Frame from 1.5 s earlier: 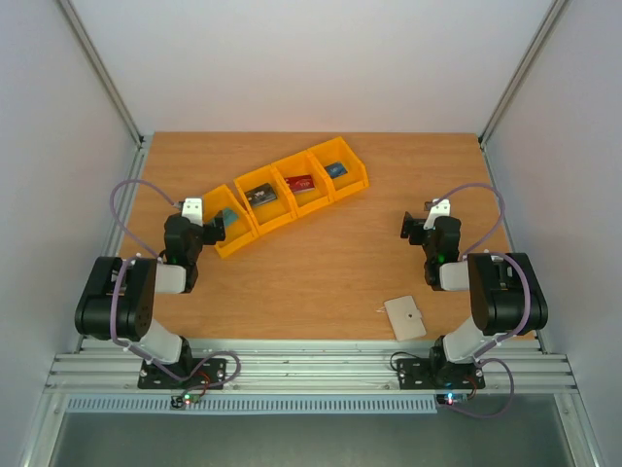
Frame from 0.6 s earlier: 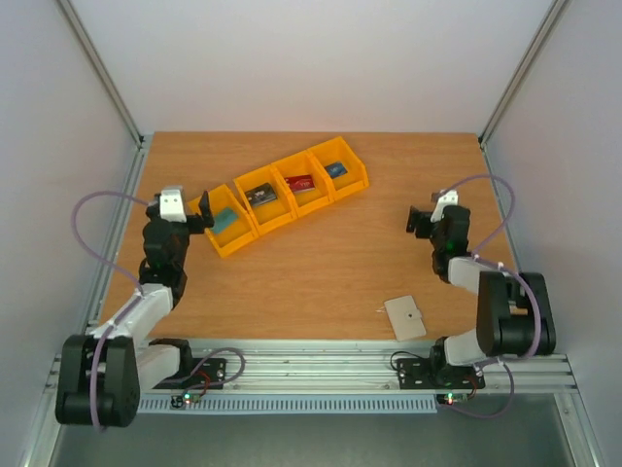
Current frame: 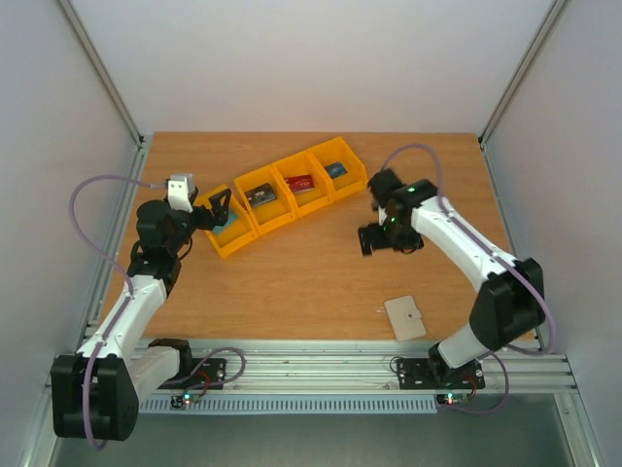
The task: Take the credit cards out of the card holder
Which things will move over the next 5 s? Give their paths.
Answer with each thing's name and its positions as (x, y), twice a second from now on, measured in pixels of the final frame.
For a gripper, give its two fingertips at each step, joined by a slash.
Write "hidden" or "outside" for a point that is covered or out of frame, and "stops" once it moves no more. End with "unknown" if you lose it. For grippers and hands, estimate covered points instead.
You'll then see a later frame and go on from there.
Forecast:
beige card holder: (405, 318) (405, 318) (405, 318) (405, 316) (403, 312) (393, 287) (381, 253) (350, 206) (320, 187) (307, 235) (289, 249)
robot's left gripper: (196, 186)/(229, 190) (208, 189)/(238, 195) (209, 189)/(239, 196) (208, 189)/(239, 195) (208, 188)/(239, 196) (210, 189)/(240, 197) (232, 195)/(260, 209) (300, 199)/(314, 226) (311, 183)/(324, 206) (308, 177)/(317, 186) (270, 185)/(288, 194)
robot's right gripper: (367, 257)/(398, 241) (385, 317)/(419, 306) (384, 319)/(418, 313) (386, 321)/(418, 316) (387, 317)/(411, 313) (378, 286)/(399, 281) (369, 256)/(388, 251) (334, 195)/(354, 186) (309, 182)/(329, 170) (306, 181)/(325, 168) (313, 215)/(332, 196)

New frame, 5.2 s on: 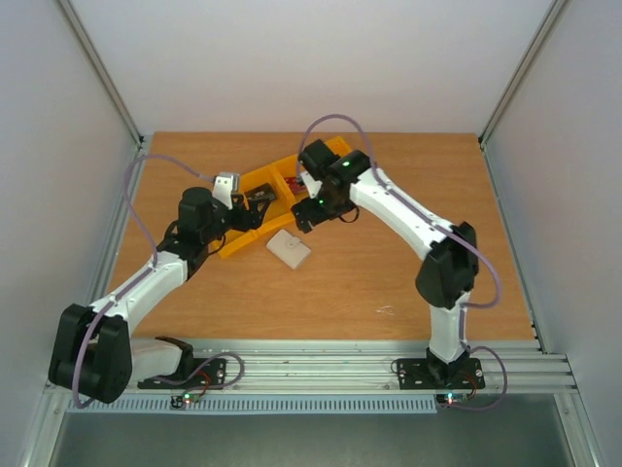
beige card holder: (289, 249) (289, 249) (289, 249) (288, 248) (287, 247) (281, 226) (273, 189) (270, 181) (269, 184) (280, 199) (286, 209)
robot's left gripper: (243, 194)/(269, 200) (226, 209)/(257, 211) (222, 209)/(254, 209) (216, 208)/(248, 208) (217, 209)/(249, 210) (221, 206)/(253, 211) (238, 185)/(263, 194) (245, 176)/(261, 179) (257, 175)/(260, 176) (269, 185)/(271, 188) (275, 196)/(277, 202)
robot's right gripper: (301, 234)/(322, 210) (280, 266)/(292, 238) (287, 265)/(296, 235) (293, 272)/(302, 245) (294, 268)/(301, 247) (292, 258)/(300, 238) (281, 217)/(294, 196) (274, 214)/(287, 193) (271, 216)/(283, 195) (301, 210)/(312, 171) (292, 212)/(290, 185)

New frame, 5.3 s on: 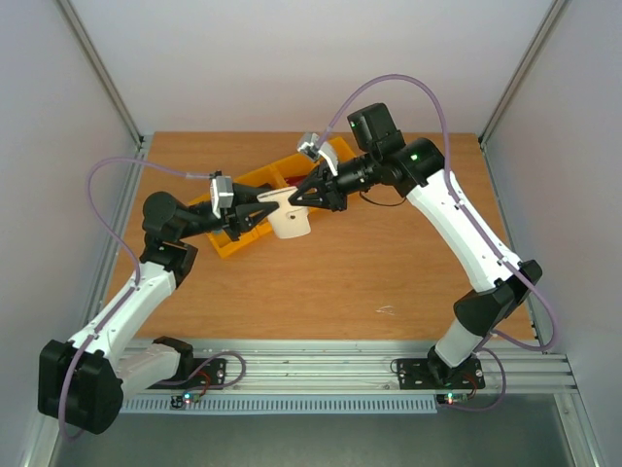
beige card holder: (287, 212) (287, 197) (284, 185) (273, 178) (268, 177) (265, 178) (267, 178) (277, 182) (287, 186) (292, 189) (296, 196)
robot's left gripper: (275, 191)/(277, 202) (278, 190)/(283, 207) (280, 191)/(281, 193) (271, 181)/(273, 183) (270, 181)/(272, 182) (267, 180)/(270, 182) (268, 181)/(270, 182) (280, 191)/(281, 193) (279, 190)/(281, 192) (285, 189)/(287, 191) (290, 200)/(291, 203)
robot's right gripper: (290, 201)/(290, 199) (295, 186)/(295, 184) (301, 180)/(307, 161) (278, 187)/(289, 169) (275, 182)/(283, 170) (277, 177)/(281, 172) (287, 171)/(287, 171) (317, 176)/(317, 176) (314, 194)/(318, 182) (305, 195)/(313, 174) (316, 200)/(320, 181)

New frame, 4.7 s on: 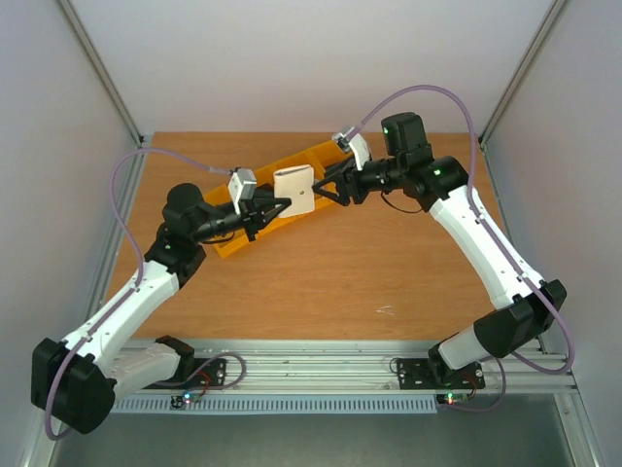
beige card holder: (294, 191) (298, 200) (301, 204) (302, 206) (302, 204) (320, 174) (302, 176) (285, 178) (280, 193) stops
black VIP card: hidden hidden hidden hidden hidden hidden hidden (302, 180) (300, 196) (299, 202) (294, 199)
robot's left gripper: (288, 196)/(290, 198) (292, 204)/(293, 207) (295, 208)/(295, 211) (296, 209)/(296, 211) (295, 204)/(297, 212) (271, 171)/(297, 199) (264, 168)/(295, 190) (238, 165)/(272, 183) (268, 180)/(281, 198) (278, 200)/(278, 200) (272, 192)/(275, 199)
robot's right gripper: (315, 193)/(321, 174) (320, 207)/(322, 190) (323, 213)/(325, 195) (316, 225)/(313, 200) (304, 208)/(304, 204) (325, 176)/(327, 174) (295, 181)/(297, 178) (303, 182)/(305, 179) (300, 201)/(300, 198) (303, 210)/(303, 203) (299, 202)/(299, 200)

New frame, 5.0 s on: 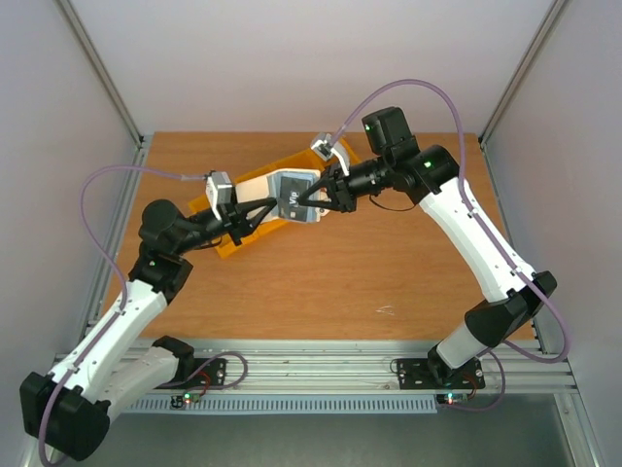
beige card holder: (279, 197) (291, 186) (288, 185) (278, 199) (276, 197) (279, 196) (277, 196) (276, 196) (276, 199) (279, 199) (282, 197)
black VIP card: (294, 198) (306, 188) (302, 188) (288, 202) stops
robot's left gripper: (269, 189)/(274, 198) (229, 169)/(253, 181) (276, 197)/(281, 209) (275, 194)/(279, 201) (276, 193)/(280, 201) (281, 196)/(281, 196) (275, 195)/(275, 195) stops
robot's right gripper: (299, 202)/(299, 199) (314, 186)/(315, 185) (301, 192)/(302, 190) (292, 206)/(293, 203) (293, 207)/(293, 204) (294, 202)/(294, 199) (299, 209)/(297, 194) (300, 203)/(300, 201) (301, 206)/(301, 204) stops

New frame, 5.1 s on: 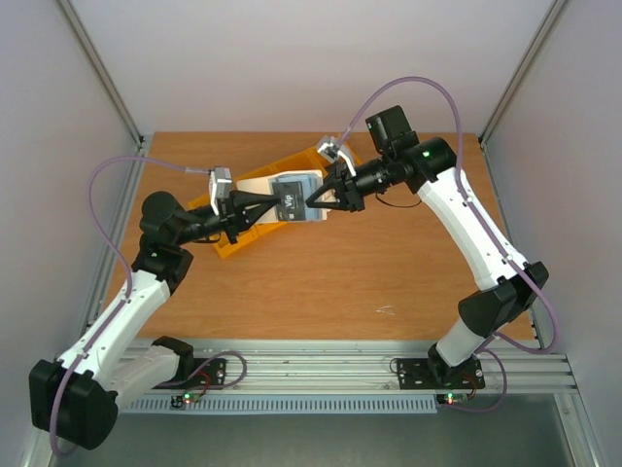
beige card holder: (283, 197) (286, 196) (285, 195) (296, 190) (343, 176) (346, 178) (343, 199) (332, 246) (340, 260) stops
black VIP card: (289, 201) (289, 199) (290, 199) (287, 198) (276, 198) (271, 203) (268, 196) (274, 199) (279, 204) (286, 213) (288, 217)
robot's left gripper: (274, 197)/(274, 197) (274, 197)/(274, 197) (280, 199)/(281, 202) (278, 199)/(278, 199) (269, 201)/(269, 201) (263, 207)/(263, 207) (259, 197)/(259, 197) (267, 200)/(267, 200) (271, 206)/(271, 206) (278, 214)/(278, 214) (281, 219)/(281, 219)
robot's right gripper: (308, 203)/(308, 201) (311, 202)/(311, 200) (309, 202)/(309, 200) (316, 195)/(316, 193) (360, 183)/(361, 181) (364, 185)/(364, 184) (364, 196)/(365, 195) (345, 246)/(346, 246) (356, 252)/(371, 250) (322, 225)/(326, 195) (298, 220)/(297, 207)

